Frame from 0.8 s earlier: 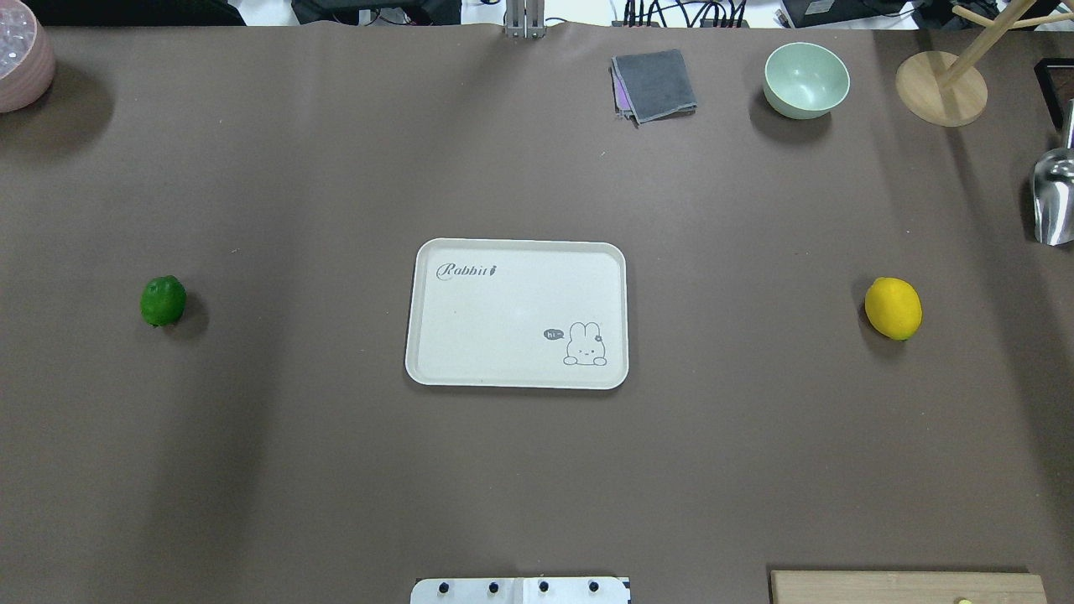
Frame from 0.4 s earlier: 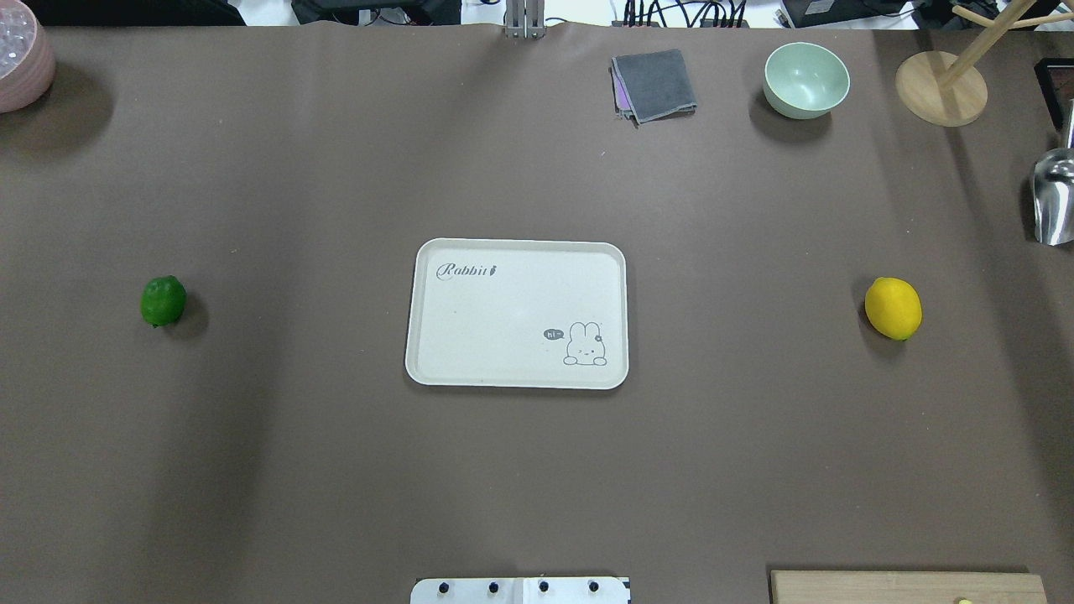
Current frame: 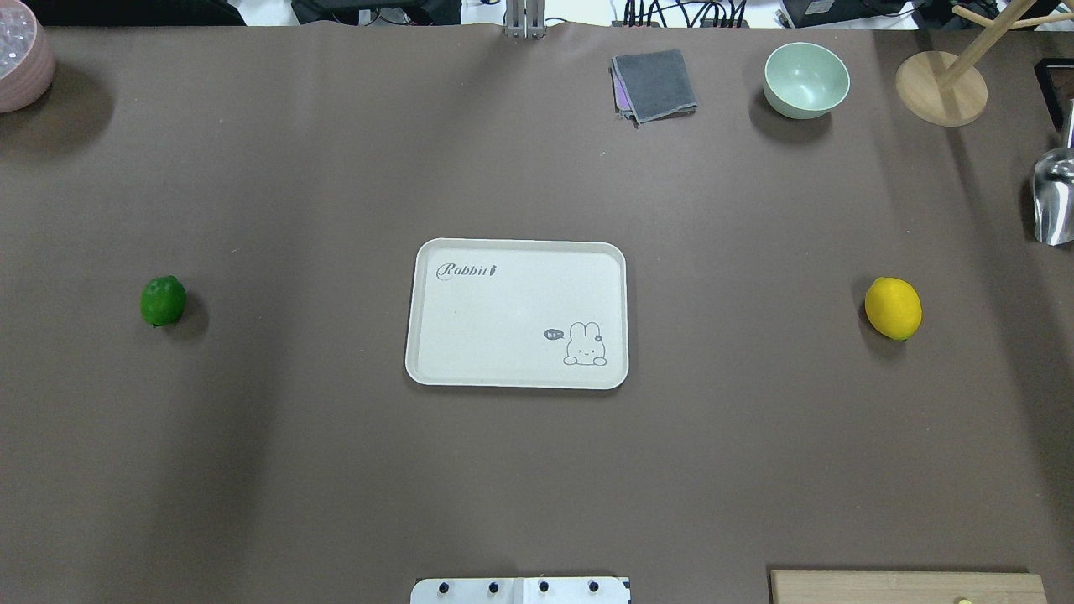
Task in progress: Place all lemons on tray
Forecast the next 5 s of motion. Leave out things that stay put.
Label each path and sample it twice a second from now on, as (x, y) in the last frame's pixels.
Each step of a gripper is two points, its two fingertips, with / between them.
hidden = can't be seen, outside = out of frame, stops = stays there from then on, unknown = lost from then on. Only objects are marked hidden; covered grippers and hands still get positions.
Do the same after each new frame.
green lime: (163, 302) (163, 302) (163, 302) (163, 302) (163, 302) (163, 302) (163, 302) (162, 301) (140, 274) (118, 246) (140, 202)
yellow lemon: (893, 309) (893, 309) (893, 309) (893, 309) (893, 309) (893, 309) (893, 309) (893, 309) (892, 307) (891, 305) (861, 276)
robot's left gripper: outside outside outside outside/(35, 227) (67, 255)/(137, 244) (99, 280)/(166, 269) (124, 294)/(186, 281) (140, 300)/(189, 288) (135, 304)/(168, 296) (92, 265)/(130, 255) (119, 198)/(161, 190)
robot's right gripper: outside outside outside (1054, 214)/outside (935, 226)/(994, 228) (895, 254)/(953, 248) (877, 278)/(933, 270) (866, 296)/(921, 288) (852, 318)/(907, 309) (861, 319)/(900, 314) (835, 285)/(875, 283)

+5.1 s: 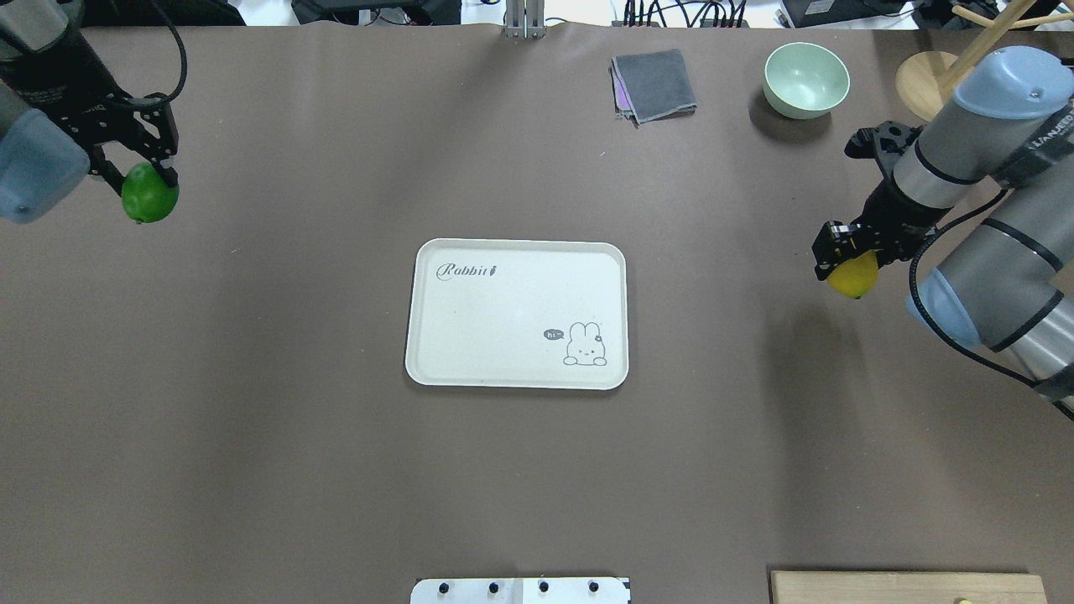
green lime: (149, 191) (279, 210) (351, 228) (404, 244) (425, 258) (438, 271) (441, 281) stops
yellow lemon: (851, 267) (687, 236) (619, 251) (577, 269) (577, 287) (577, 297) stops
robot's left gripper: (133, 193)/(176, 185) (259, 207)/(298, 196) (340, 216)/(377, 204) (399, 244)/(434, 233) (415, 257)/(448, 246) (422, 271)/(454, 261) (425, 280)/(458, 269) (395, 254)/(454, 232) (256, 244)/(323, 230) (77, 250)/(150, 244) outside
robot's right gripper: (818, 275)/(858, 273) (665, 240)/(704, 240) (569, 248)/(608, 253) (555, 274)/(593, 281) (552, 301)/(598, 309) (590, 256)/(651, 270) (783, 143)/(843, 170) (967, 114)/(1038, 132) outside outside outside

